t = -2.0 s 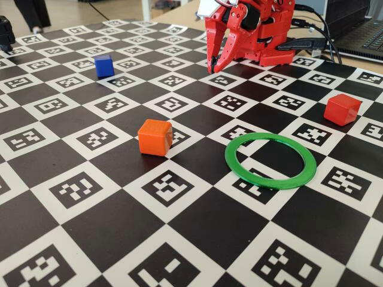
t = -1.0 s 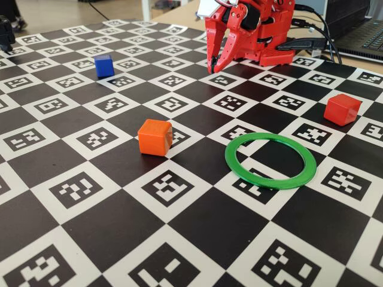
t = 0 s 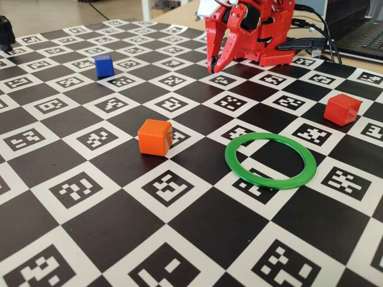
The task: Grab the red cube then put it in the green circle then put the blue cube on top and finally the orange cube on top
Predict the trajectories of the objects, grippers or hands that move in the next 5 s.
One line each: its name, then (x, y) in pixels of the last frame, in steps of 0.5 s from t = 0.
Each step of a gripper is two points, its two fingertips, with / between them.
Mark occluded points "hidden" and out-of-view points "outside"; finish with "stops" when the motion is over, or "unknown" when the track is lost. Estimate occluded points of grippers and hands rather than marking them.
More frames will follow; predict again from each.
red robot gripper: (216, 72)/(211, 73) (216, 72)/(211, 73) (217, 72)/(212, 73) outside outside outside (366, 25)/(310, 22) (380, 89)/(323, 69) (381, 116)/(329, 94) (371, 127)/(325, 104) (359, 131)/(322, 109)

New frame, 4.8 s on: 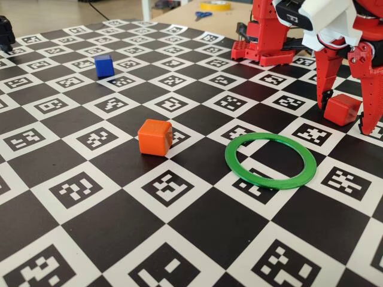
red cube: (342, 109) (337, 107) (308, 66) (289, 33) (284, 50) (281, 78) (279, 106) (276, 133) (276, 142) (274, 145) (273, 146)
red robot gripper: (364, 134)/(322, 110) (350, 126)/(322, 108) (315, 83)/(297, 66) (290, 51)/(285, 34) (280, 68)/(284, 51) (273, 97)/(285, 78) (267, 125)/(285, 105) (265, 152)/(284, 131) (264, 161)/(284, 140) (262, 165)/(283, 144) (260, 167)/(282, 145)

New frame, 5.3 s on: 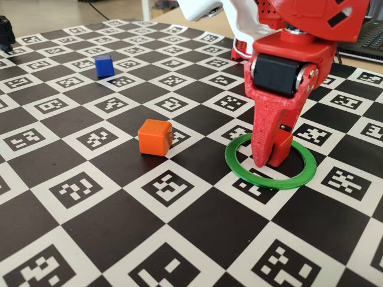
red robot gripper: (259, 167)/(282, 145) (251, 174)/(283, 143) (248, 167)/(283, 137) (248, 122)/(283, 103) (235, 33)/(271, 36) outside outside outside (61, 24)/(109, 29) (72, 48)/(116, 50) (79, 63)/(121, 63)

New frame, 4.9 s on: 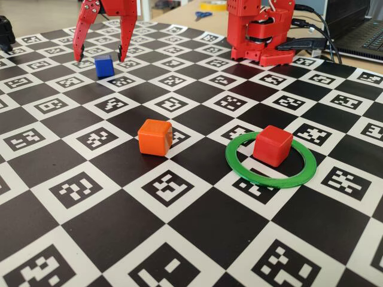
blue cube: (104, 66) (104, 66) (104, 66) (108, 65) (113, 61) (115, 43) (155, 26) (214, 23) (253, 41) (281, 74) (279, 105)
red robot gripper: (78, 62)/(121, 62) (80, 68)/(120, 67) (90, 74)/(123, 71) (95, 74)/(122, 71) (101, 70)/(125, 67) (102, 52)/(128, 50) (140, 38)/(168, 33) (200, 38)/(226, 27) (243, 59)/(263, 42) (272, 93)/(290, 74) (269, 124)/(288, 104)

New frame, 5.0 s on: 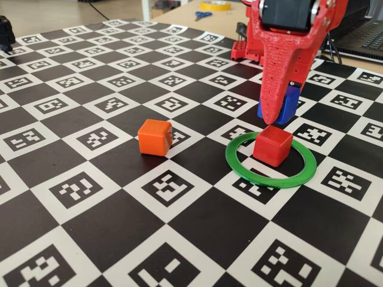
blue cube: (279, 105) (277, 115) (277, 121) (281, 122) stops
red robot gripper: (269, 124)/(288, 104) (267, 135)/(287, 114) (266, 141)/(287, 120) (270, 142)/(290, 121) (268, 145)/(290, 122) (260, 148)/(291, 122) (252, 151)/(291, 121) (250, 104)/(289, 84) (194, 48)/(252, 51) (142, 53)/(217, 61) (133, 87)/(210, 90)

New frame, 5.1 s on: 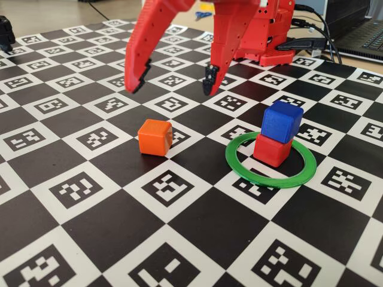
orange cube: (155, 138) (155, 138) (155, 138) (154, 137) (154, 137) (156, 137) (158, 137) (161, 106) (163, 67) (166, 27) (245, 4)
red robot gripper: (132, 93)/(209, 96) (122, 118)/(197, 121) (110, 124)/(185, 132) (106, 126)/(175, 136) (111, 138)/(177, 146) (124, 144)/(178, 149) (138, 148)/(178, 149) (143, 118)/(179, 117) (145, 80)/(180, 76) (147, 42)/(181, 36) (228, 19)/(259, 7)

